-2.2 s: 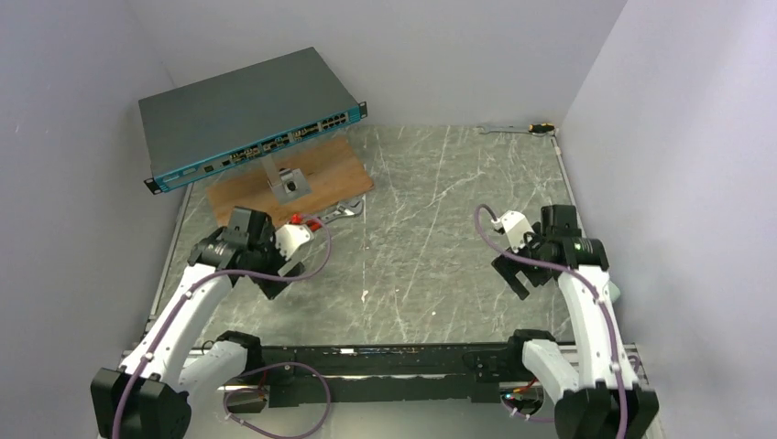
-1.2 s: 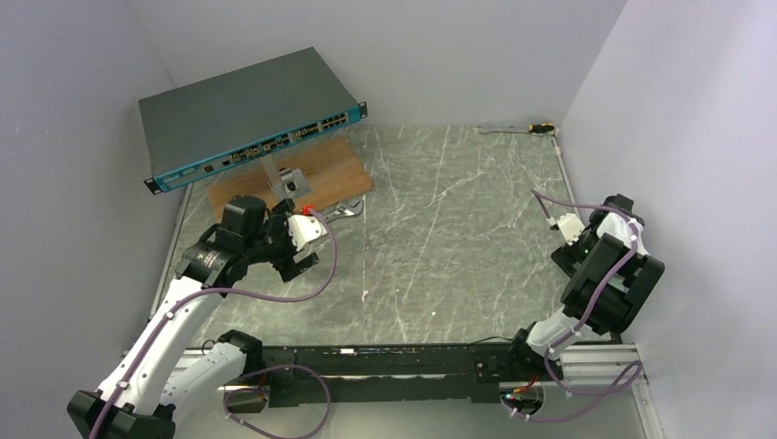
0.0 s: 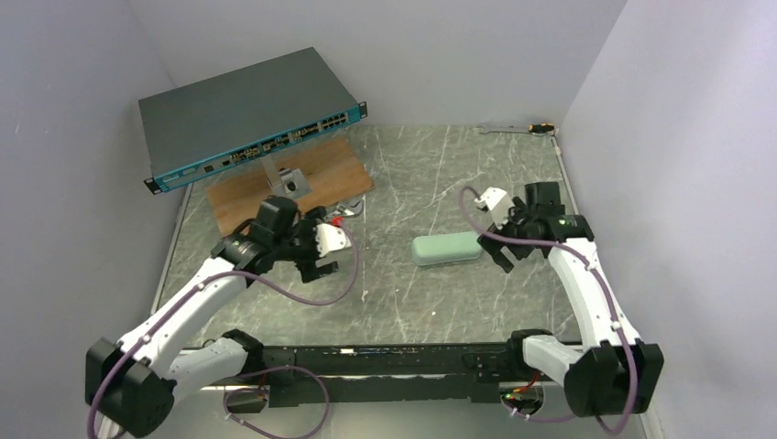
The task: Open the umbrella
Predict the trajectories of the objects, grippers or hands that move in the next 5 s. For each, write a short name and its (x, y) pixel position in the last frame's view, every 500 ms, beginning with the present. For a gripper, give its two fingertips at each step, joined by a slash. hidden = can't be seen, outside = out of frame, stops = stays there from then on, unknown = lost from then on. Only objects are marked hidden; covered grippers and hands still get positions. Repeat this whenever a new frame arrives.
mint green zip case: (447, 249) (450, 252) (452, 251) (449, 251) (437, 251) (427, 258) stops
robot's left gripper: (324, 231)/(332, 267) (402, 230)/(394, 259) (419, 279)/(406, 300) (385, 253)/(382, 280) (375, 279)/(373, 297) (391, 294)/(390, 300) (388, 276)/(388, 283) (393, 273)/(391, 282) (395, 276)/(393, 283) (390, 284)/(390, 284) (381, 282)/(381, 282)
robot's right gripper: (495, 260)/(517, 235) (489, 250)/(513, 246) (478, 246)/(497, 252) (464, 247)/(479, 252) (447, 235)/(456, 232) (441, 249)/(448, 246) (436, 250)/(442, 247) (436, 250)/(442, 246) (436, 250)/(442, 247) (437, 252)/(442, 249) (455, 267)/(467, 255)

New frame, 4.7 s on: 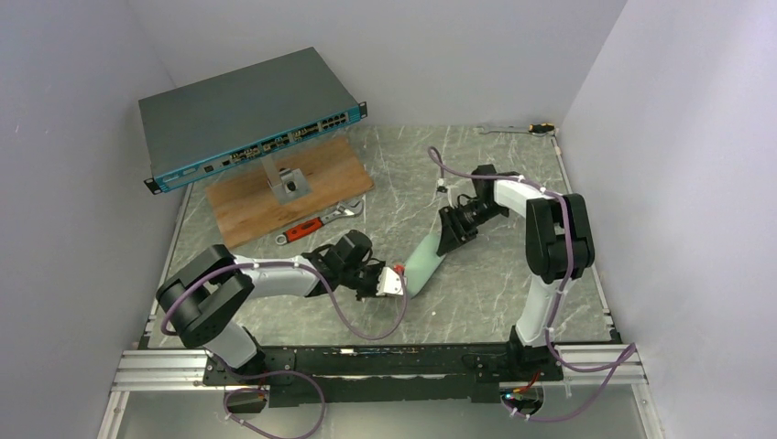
robot's left gripper: (391, 292)/(391, 292) (380, 273)/(380, 273) (381, 271)/(381, 271) (379, 273)/(379, 273) (373, 266)/(374, 274) (377, 255)/(377, 271) (379, 263)/(379, 264) (377, 270)/(377, 270) (382, 270)/(382, 270) (406, 265)/(406, 265) (409, 283)/(409, 283)
robot's right gripper: (440, 254)/(445, 252) (462, 259)/(474, 236) (438, 259)/(437, 227) (432, 265)/(429, 247) (431, 262)/(429, 251) (431, 261)/(429, 251) (431, 262)/(429, 251) (431, 262)/(431, 252) (431, 263)/(435, 256) (430, 256)/(437, 256) (433, 251)/(453, 254)

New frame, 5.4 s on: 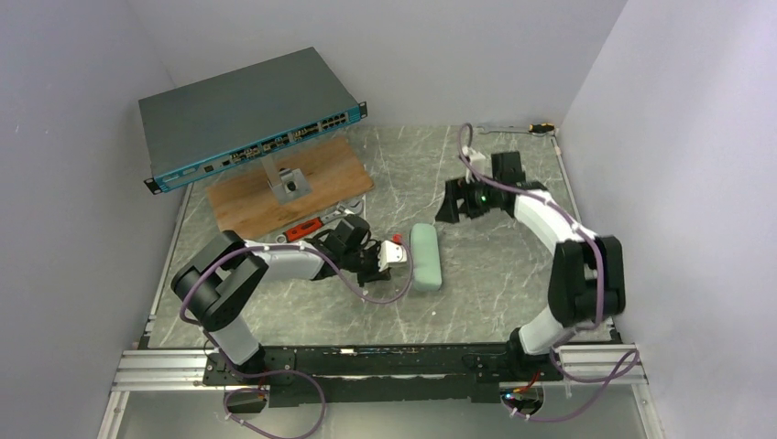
mint green zip case: (425, 257) (425, 257) (424, 268) (424, 272) (428, 273) (433, 275) (433, 275) (434, 274) (435, 278) (439, 285) (439, 283)
robot's left gripper: (389, 278)/(389, 278) (388, 260)/(390, 278) (394, 273)/(394, 297) (398, 287)/(398, 290) (397, 290)/(397, 290) (392, 280)/(392, 280) (394, 270)/(394, 270) (393, 271)/(393, 271) (391, 286)/(391, 286) (386, 276)/(386, 299) (396, 275)/(395, 299)
robot's right gripper: (435, 218)/(455, 212) (412, 222)/(427, 209) (418, 243)/(426, 235) (421, 245)/(428, 237) (436, 241)/(439, 239) (455, 268)/(463, 257) (435, 253)/(442, 235) (421, 263)/(424, 256) (424, 260)/(424, 260) (431, 273)/(436, 258) (436, 264)/(441, 246)

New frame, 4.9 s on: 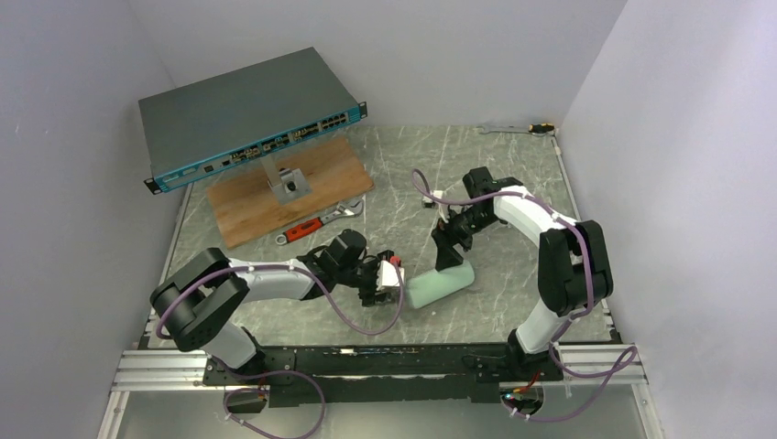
mint green zip case: (439, 284) (438, 280) (437, 280) (437, 280) (436, 280) (435, 278) (433, 270) (433, 268) stops
robot's left gripper: (396, 274)/(394, 299) (398, 276)/(396, 299) (400, 284)/(400, 303) (400, 284)/(401, 291) (397, 290)/(397, 290) (398, 298)/(398, 298) (397, 276)/(397, 276) (428, 292)/(428, 292) (412, 258)/(412, 258) (410, 252)/(410, 252) (412, 265)/(412, 265)
robot's right gripper: (436, 268)/(442, 250) (436, 267)/(442, 249) (439, 276)/(445, 259) (440, 275)/(444, 266) (440, 278)/(444, 270) (439, 271)/(445, 267) (436, 258)/(444, 258) (453, 254)/(453, 254) (457, 242)/(476, 244) (425, 251)/(440, 251) (430, 252)/(430, 252)

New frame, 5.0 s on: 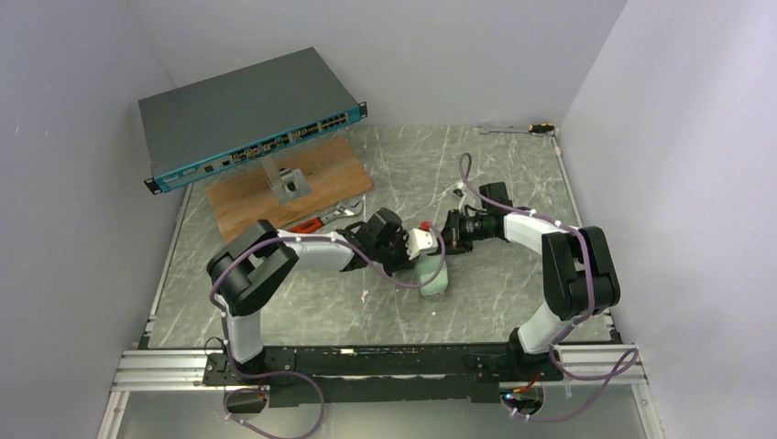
mint green zip case: (431, 263) (429, 259) (425, 256) (423, 258) (422, 259) (421, 261) (421, 261) (421, 261) (423, 262) (416, 262) (415, 264)
beige folding umbrella with black pattern: hidden hidden (433, 260) (431, 260) (430, 260) (430, 259) (431, 257) (431, 256) (433, 255) (430, 246) (462, 218)
robot's left gripper: (412, 267)/(412, 267) (413, 276)/(417, 295) (382, 252)/(391, 275) (373, 243)/(385, 262) (357, 244)/(373, 258) (373, 234)/(389, 243) (379, 250)/(393, 257) (384, 252)/(397, 259) (386, 256)/(397, 263) (365, 250)/(378, 261) (406, 220)/(414, 242)
robot's right gripper: (430, 252)/(430, 252) (433, 244)/(437, 246) (413, 247)/(420, 247) (393, 258)/(405, 257) (385, 272)/(398, 264) (387, 280)/(400, 268) (406, 264)/(421, 254) (426, 260)/(445, 253) (425, 260)/(440, 255) (427, 251)/(430, 250) (461, 222)/(465, 222)

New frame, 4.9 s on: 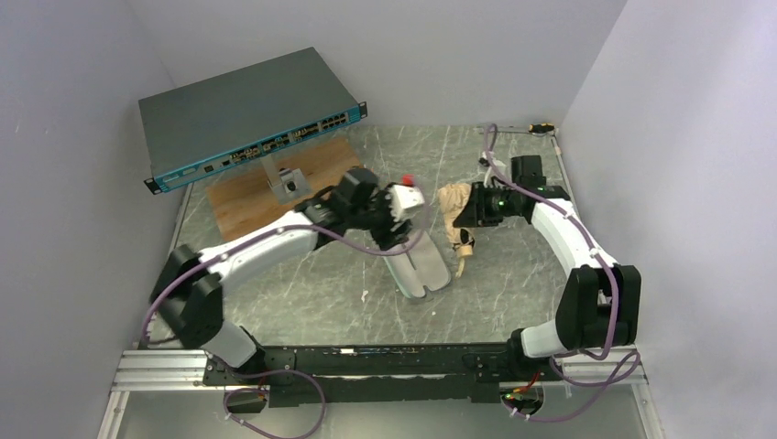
mint green zip case: (415, 263) (377, 268) (285, 277) (249, 286) stops
beige folding umbrella with black pattern: (458, 218) (484, 218) (485, 222) (475, 229) (457, 242) (457, 240) (488, 212) (496, 218) (497, 214) (492, 206) (474, 195)
robot's left gripper: (399, 218)/(408, 240) (375, 262)/(380, 281) (240, 265)/(248, 286) (257, 220)/(265, 250) (376, 224)/(370, 258) (418, 202)/(417, 239) (437, 206)/(443, 233) (460, 214)/(463, 238) (467, 216)/(469, 227) (449, 213)/(450, 219) (376, 246)/(376, 254)
robot's right gripper: (456, 223)/(460, 223) (481, 222)/(486, 222) (483, 227)/(487, 227) (473, 232)/(477, 232) (455, 253)/(456, 253) (468, 221)/(471, 222) (487, 205)/(489, 211) (481, 217)/(482, 224) (482, 214)/(482, 220) (512, 192)/(511, 199) (510, 171)/(509, 179)

